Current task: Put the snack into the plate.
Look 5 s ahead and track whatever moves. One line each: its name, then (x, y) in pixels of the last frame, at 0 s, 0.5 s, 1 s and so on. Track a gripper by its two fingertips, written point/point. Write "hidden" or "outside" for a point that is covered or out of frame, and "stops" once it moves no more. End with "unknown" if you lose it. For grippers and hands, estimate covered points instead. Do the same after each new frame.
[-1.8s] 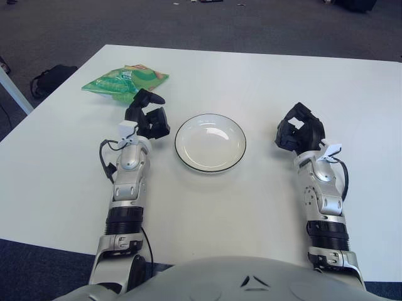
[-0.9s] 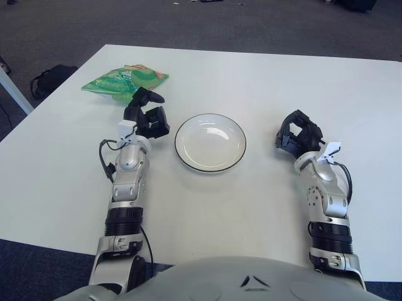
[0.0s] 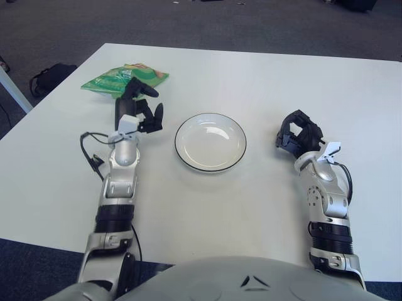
green chip bag: (126, 82) (126, 82) (126, 82) (126, 82) (126, 82) (126, 82) (127, 81) (129, 80) (133, 81) (135, 85) (137, 89)
left gripper: (161, 104)/(158, 95) (154, 81)/(148, 71) (151, 64)/(143, 51) (153, 60)/(144, 45) (146, 70)/(135, 50) (131, 83)/(117, 60) (127, 96)/(113, 72) (127, 102)/(115, 76) (133, 101)/(119, 77) (137, 101)/(127, 81) (135, 111)/(131, 92)

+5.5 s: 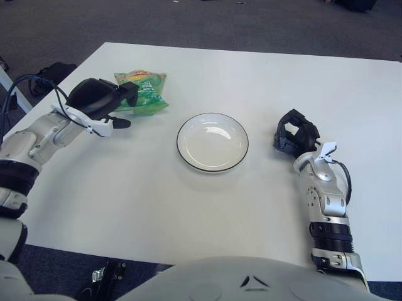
green chip bag: (140, 93) (140, 93) (140, 93) (140, 93) (140, 93) (140, 93) (139, 93) (140, 96) (140, 102) (142, 109) (144, 111)
left gripper: (130, 124)/(133, 105) (131, 132)/(135, 114) (131, 124)/(131, 104) (135, 111)/(132, 81) (140, 98)/(133, 59) (145, 95)/(135, 57) (151, 96)/(145, 67) (150, 100)/(153, 78) (144, 107)/(155, 87) (141, 114)/(160, 97) (143, 117)/(163, 98)

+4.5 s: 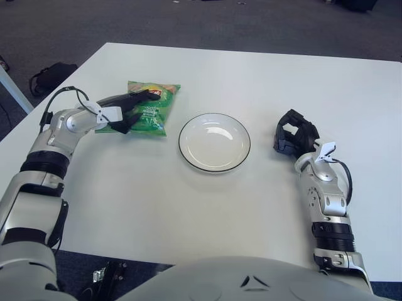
green chip bag: (142, 109) (144, 111) (143, 107) (144, 104) (146, 100) (147, 98) (148, 96) (148, 95) (148, 94) (148, 96) (148, 69)
left gripper: (141, 115)/(160, 97) (143, 117)/(163, 98) (146, 116)/(156, 88) (151, 118)/(153, 80) (156, 119)/(154, 81) (158, 117)/(155, 83) (159, 113)/(156, 83) (157, 111)/(154, 83) (155, 112)/(153, 84) (155, 111)/(156, 83) (152, 84)/(152, 53)

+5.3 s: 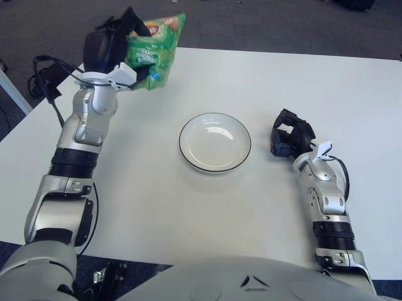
green chip bag: (148, 52) (142, 40) (168, 50) (191, 75) (205, 93) (213, 114) (216, 130) (213, 136) stops
left gripper: (150, 67)/(150, 35) (144, 63)/(143, 24) (165, 77)/(167, 38) (180, 95)/(190, 61) (190, 111)/(205, 81) (196, 129)/(214, 103) (199, 144)/(219, 122) (198, 153)/(217, 133) (195, 160)/(218, 137) (191, 171)/(221, 138) (189, 181)/(225, 135)

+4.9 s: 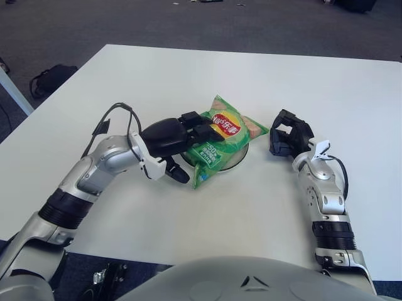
left gripper: (188, 181)/(224, 139) (190, 180)/(228, 121) (183, 172)/(220, 103) (173, 152)/(198, 79) (156, 133)/(170, 75) (140, 114)/(142, 70) (131, 105)/(135, 82) (144, 113)/(148, 103) (151, 118)/(156, 112) (152, 121)/(158, 114) (154, 124)/(159, 117)
right gripper: (272, 129)/(274, 126) (272, 129)/(273, 126) (272, 129)/(273, 126) (271, 129)/(273, 126) (272, 129)/(274, 126) (272, 129)/(274, 126) (273, 129)/(274, 126) (273, 129)/(274, 126) (275, 127)/(278, 125) (284, 124)/(286, 122) (292, 119)/(295, 118)

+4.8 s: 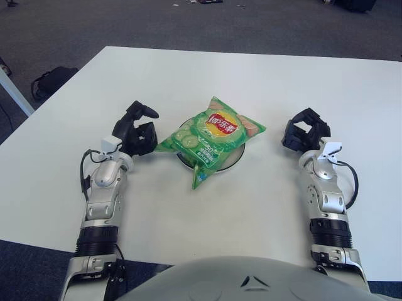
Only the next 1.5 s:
right gripper: (290, 121)/(293, 120) (296, 115)/(299, 114) (291, 119)/(294, 118) (288, 122)/(291, 120)

